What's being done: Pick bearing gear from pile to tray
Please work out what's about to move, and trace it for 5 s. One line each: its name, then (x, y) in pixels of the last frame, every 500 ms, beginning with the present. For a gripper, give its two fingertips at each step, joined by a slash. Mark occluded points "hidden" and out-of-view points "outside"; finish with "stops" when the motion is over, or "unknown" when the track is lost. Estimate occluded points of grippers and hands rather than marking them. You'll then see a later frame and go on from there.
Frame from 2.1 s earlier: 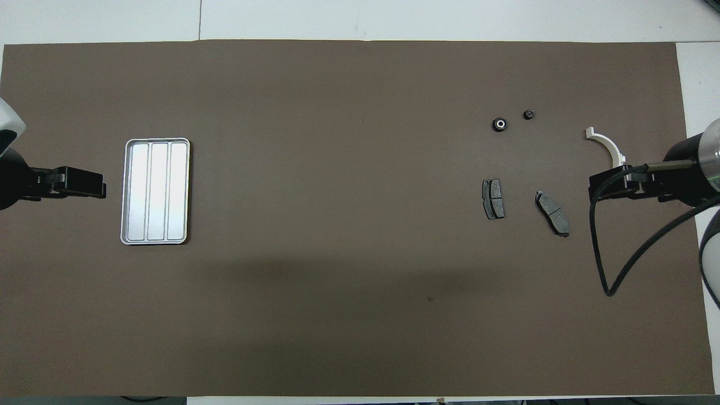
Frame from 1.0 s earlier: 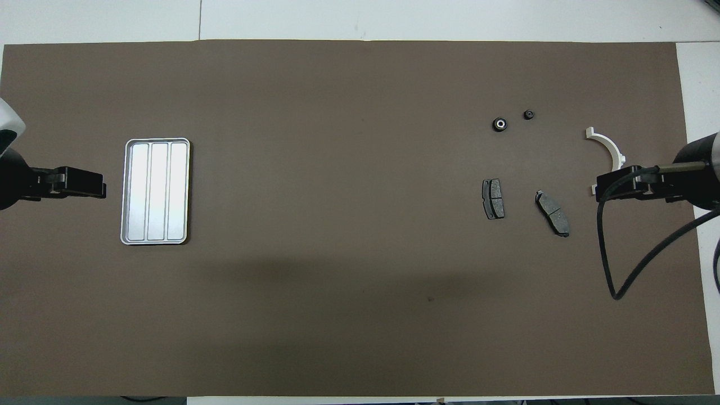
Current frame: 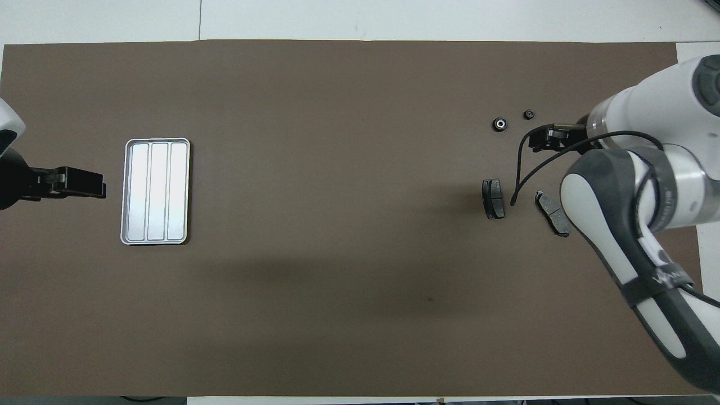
robot's right gripper: (572, 151)/(528, 143) (532, 135)/(496, 119) (520, 131)/(486, 113) (517, 131)/(486, 115) (509, 129)/(491, 120) (507, 131)/(495, 125) (515, 135)/(499, 130) (393, 171)/(378, 160) (335, 196)/(323, 186) (332, 200)/(321, 190) (338, 201)/(320, 185)

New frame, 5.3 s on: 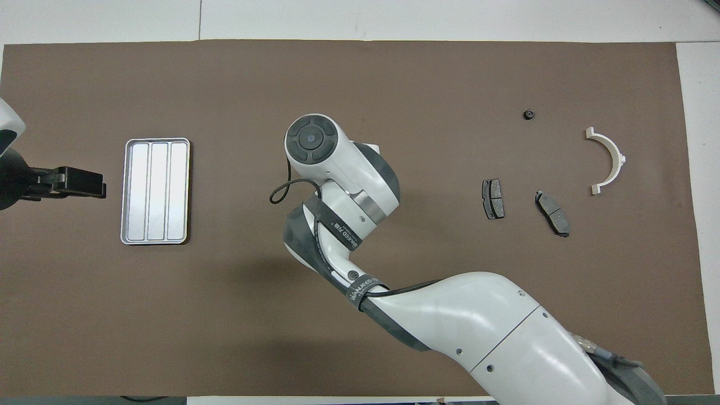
robot's left gripper: (98, 189)/(35, 193) (98, 189)/(35, 193) (98, 189)/(35, 193) (213, 202)/(159, 212) (297, 213)/(255, 224) (338, 214)/(301, 226) (342, 201)/(306, 213) (337, 194)/(301, 207) (336, 195)/(300, 207) (331, 195)/(306, 204) (318, 186)/(304, 192)
robot's right gripper: (365, 181)/(337, 152) (513, 110)/(471, 92) (555, 116)/(518, 100) (551, 117)/(516, 102) (543, 120)/(512, 107) (532, 115)/(521, 110) (530, 121)/(519, 116) stops

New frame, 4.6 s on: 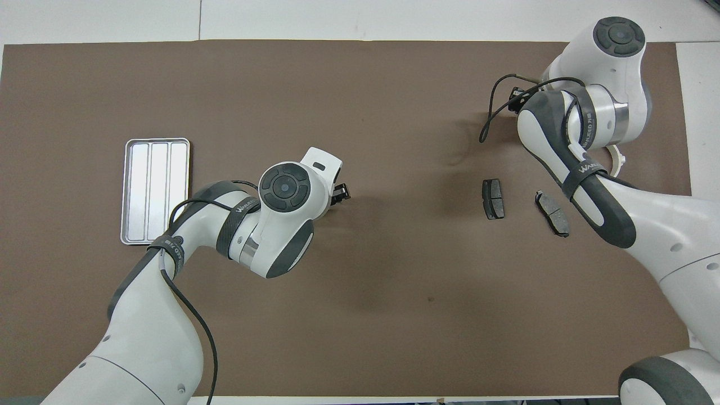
larger black bearing gear: hidden hidden (193, 155) (168, 197) (159, 210) (158, 213) (158, 215) (158, 215) (158, 215) hidden (158, 215)
robot's left gripper: (327, 195)/(312, 201) (297, 175)/(282, 181) (145, 181)/(127, 183) (162, 209)/(146, 210) (156, 215)/(140, 216) (158, 217)/(143, 218) (162, 216)/(147, 217) (161, 200)/(117, 204) (289, 183)/(244, 198) (333, 180)/(296, 196) (338, 175)/(303, 192)
robot's right gripper: (532, 123)/(520, 118) (535, 123)/(523, 118) (508, 125)/(496, 120) (389, 157)/(378, 148) (326, 188)/(317, 178) (329, 188)/(320, 180) (334, 190)/(325, 181) (358, 181)/(334, 154) (441, 130)/(403, 107) (545, 105)/(498, 102) (592, 98)/(543, 107)

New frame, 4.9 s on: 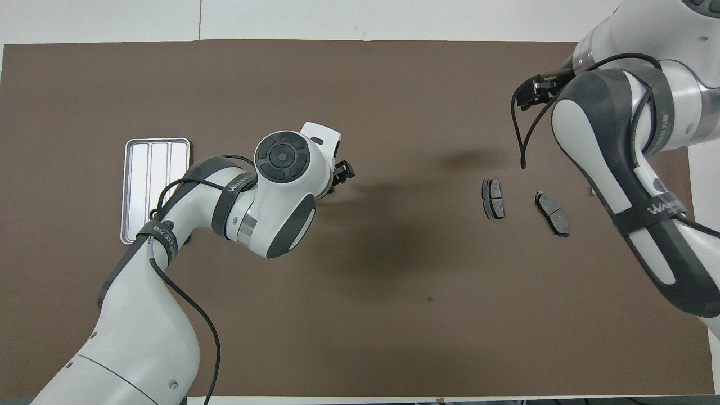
smaller black bearing gear: hidden hidden hidden hidden (138, 144) (157, 160) (161, 169) (159, 172) (159, 177) stops
robot's left gripper: (338, 175)/(303, 192) (342, 183)/(307, 199) (330, 186)/(313, 193) (309, 177)/(300, 181) (152, 154)/(141, 157) (162, 177)/(152, 178) (157, 177)/(147, 179) (159, 178)/(149, 180) (160, 180)/(151, 182) (165, 177)/(131, 183) (110, 183)/(58, 194)
robot's right gripper: (586, 99)/(538, 107) (618, 111)/(564, 116) (653, 172)/(592, 173) (651, 186)/(592, 186) (646, 187)/(587, 187) (638, 187)/(580, 186) (638, 187)/(580, 186) (640, 186)/(582, 185) stops

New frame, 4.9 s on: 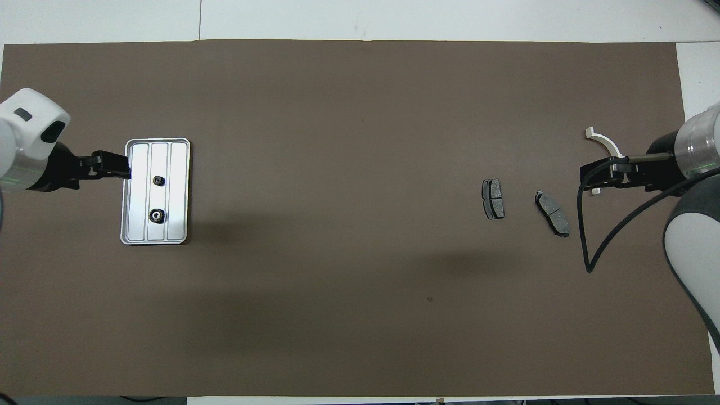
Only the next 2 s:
robot's left gripper: (126, 170)/(77, 179) (84, 200)/(26, 213) (85, 168)/(27, 181) (107, 191)/(49, 201) (103, 197)/(44, 206)

